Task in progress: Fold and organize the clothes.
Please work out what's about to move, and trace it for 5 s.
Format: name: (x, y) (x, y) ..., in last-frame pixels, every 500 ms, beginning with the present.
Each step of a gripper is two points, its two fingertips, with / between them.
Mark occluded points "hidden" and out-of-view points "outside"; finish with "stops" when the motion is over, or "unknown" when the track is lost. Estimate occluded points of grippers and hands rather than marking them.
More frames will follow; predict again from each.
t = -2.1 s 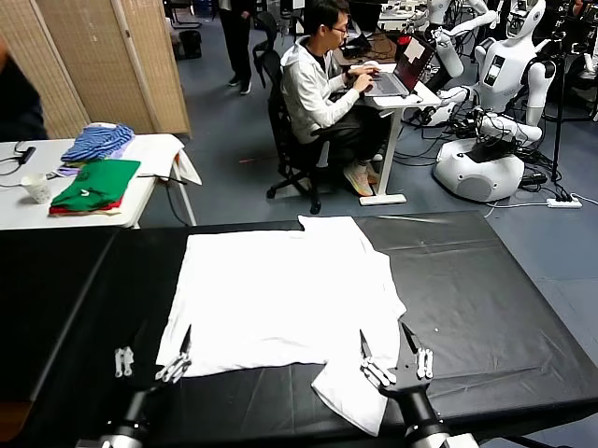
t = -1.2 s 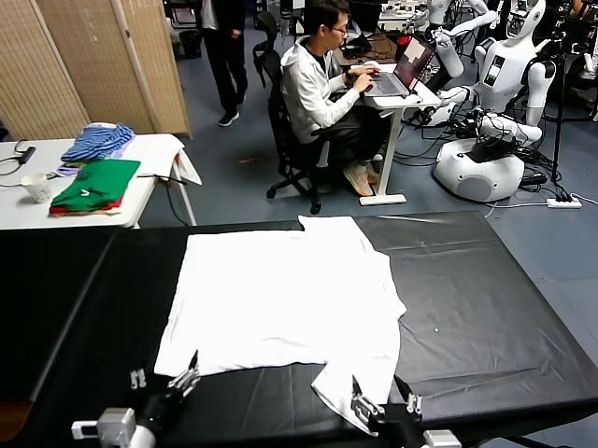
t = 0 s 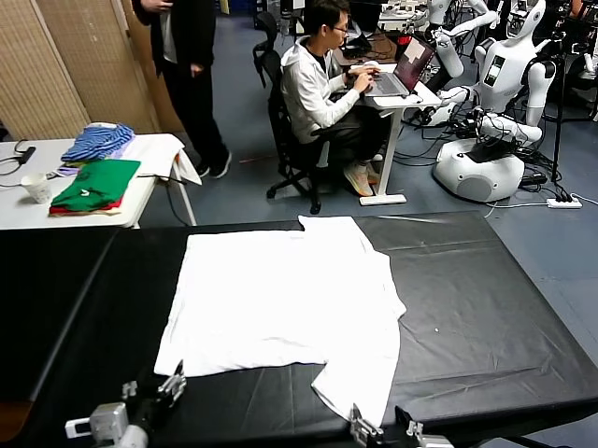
white T-shirt: (292, 307) (292, 308) (292, 309) (289, 316) (286, 314) (281, 298) (282, 291) (282, 288) (283, 286) stops
robot's left gripper: (160, 381)/(184, 378) (163, 368)/(170, 368) (163, 354)/(167, 354) (171, 327)/(175, 327) (172, 306)/(176, 306) (177, 298)/(180, 298) (178, 292)/(181, 292) (169, 289)/(173, 289) (171, 311)/(175, 311) (157, 325)/(190, 326) (158, 324)/(197, 323)
robot's right gripper: (395, 406)/(353, 402) (376, 404)/(371, 403) (379, 410)/(375, 409) (387, 417)/(383, 417) (401, 343)/(397, 343) (399, 298)/(395, 297) (389, 273)/(386, 272) (379, 271)/(376, 271) (377, 267)/(374, 267) (393, 278)/(357, 275) (406, 306)/(368, 307)

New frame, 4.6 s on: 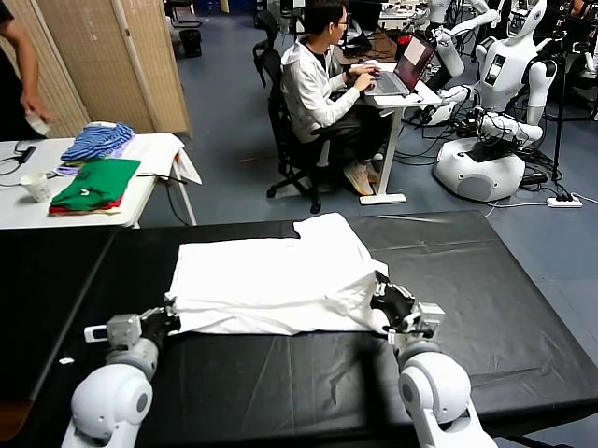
white T-shirt: (283, 283) (283, 283) (284, 283) (284, 284) (284, 284) (285, 284) (286, 289) (288, 299) (290, 308) (290, 316) (290, 324)
robot's left gripper: (155, 327)/(195, 328) (159, 324)/(197, 323) (165, 325)/(203, 325) (166, 335)/(204, 337) (167, 344)/(191, 347) (179, 357)/(184, 358) (170, 378)/(175, 380) (166, 379)/(170, 381) (167, 385)/(171, 387) (164, 386)/(168, 388) (140, 363)/(144, 365)
robot's right gripper: (397, 282)/(360, 280) (405, 312)/(367, 313) (401, 321)/(363, 320) (400, 324)/(363, 323) (391, 323)/(373, 323) (386, 332)/(383, 332) (395, 353)/(391, 353) (405, 363)/(401, 363) (409, 374)/(405, 374) (415, 376)/(411, 376) (414, 390)/(410, 390)

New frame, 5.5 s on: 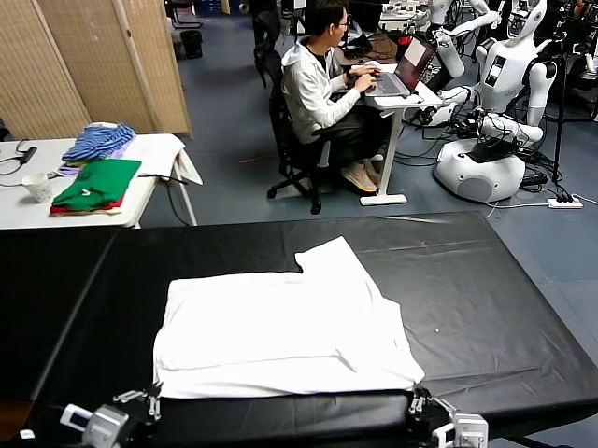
robot's left gripper: (141, 310)/(163, 314) (155, 272)/(192, 277) (158, 280)/(194, 283) (160, 284)/(196, 285) (159, 283)/(194, 283) (163, 283)/(198, 283) (164, 281)/(199, 281) (165, 284)/(199, 284) (168, 284)/(203, 285) (170, 284)/(202, 284) (179, 283)/(194, 282)
robot's right gripper: (434, 392)/(400, 390) (453, 359)/(406, 357) (433, 293)/(392, 296) (407, 244)/(373, 248) (373, 242)/(343, 247) (362, 240)/(332, 244) (358, 240)/(329, 244) (352, 243)/(333, 246) (342, 245)/(339, 246) stops

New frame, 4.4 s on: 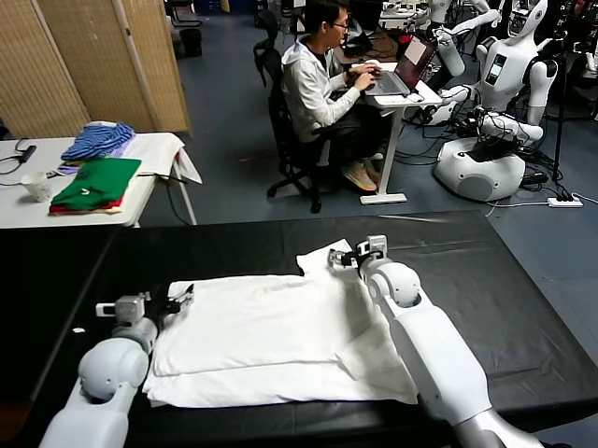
white T-shirt: (289, 337) (289, 337) (289, 337) (289, 337) (289, 337) (289, 337) (287, 339) (287, 347) (289, 357) stops
robot's left gripper: (170, 284)/(203, 284) (179, 283)/(194, 283) (178, 281)/(183, 281) (172, 290)/(175, 290) (166, 316)/(169, 316) (159, 325)/(163, 326) (162, 349)/(166, 349) (167, 368)/(171, 369) (164, 370)/(168, 371) (156, 353)/(160, 354) (143, 364)/(184, 362)
robot's right gripper: (341, 247)/(338, 247) (341, 246)/(338, 247) (340, 246)/(338, 247) (343, 242)/(340, 243) (353, 244)/(350, 244) (368, 265)/(365, 266) (385, 284)/(381, 284) (387, 305)/(383, 305) (390, 312)/(387, 312) (390, 311)/(384, 311) (418, 308)/(378, 308)

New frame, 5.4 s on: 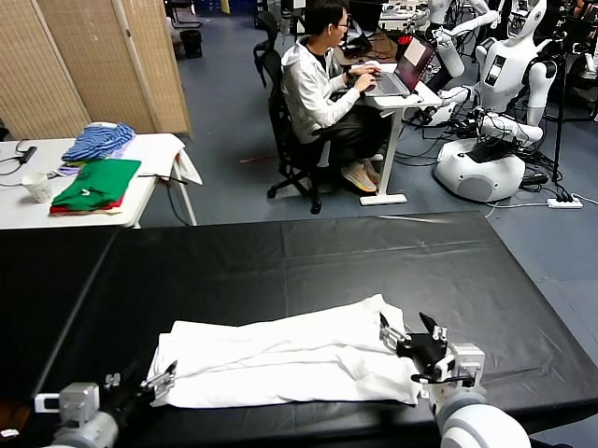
white T-shirt: (290, 359) (290, 359) (270, 356) (236, 351) (213, 346) (229, 348) (245, 349) (251, 351) stops
robot's left gripper: (150, 371)/(190, 368) (159, 370)/(198, 368) (145, 351)/(173, 351) (86, 318)/(93, 319) (143, 311)/(149, 312) (204, 296)/(209, 298) (251, 310)/(256, 313) (270, 321)/(275, 324) (277, 333)/(282, 335) (295, 344)/(300, 347) (300, 341)/(322, 351)
robot's right gripper: (419, 310)/(378, 309) (419, 314)/(377, 312) (418, 317)/(377, 315) (418, 320)/(377, 319) (420, 318)/(378, 316) (422, 322)/(380, 319) (427, 335)/(385, 330) (430, 345)/(388, 337) (425, 345)/(383, 337) (421, 345)/(379, 338) (415, 345)/(373, 337)

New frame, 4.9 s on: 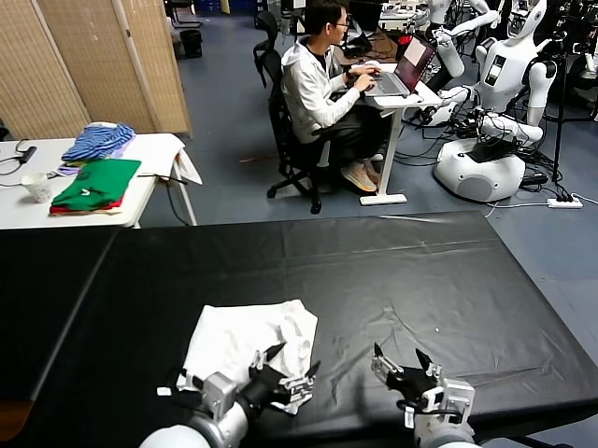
white T-shirt: (251, 353) (251, 353) (251, 353) (252, 353) (261, 352) (266, 351) stops
robot's left gripper: (308, 346)/(321, 352) (220, 309)/(260, 326) (182, 320)/(222, 337) (183, 329)/(223, 343) (183, 336)/(220, 352) (186, 327)/(226, 343) (190, 318)/(229, 334) (196, 320)/(235, 329) (201, 319)/(236, 326) (202, 331)/(235, 337) (208, 334)/(241, 341)
robot's right gripper: (415, 344)/(373, 337) (403, 342)/(362, 338) (349, 314)/(308, 326) (308, 307)/(271, 323) (327, 310)/(291, 325) (346, 316)/(309, 329) (335, 339)/(296, 354) (352, 349)/(312, 363) (349, 325)/(307, 339) (354, 318)/(311, 331) (357, 319)/(313, 332)

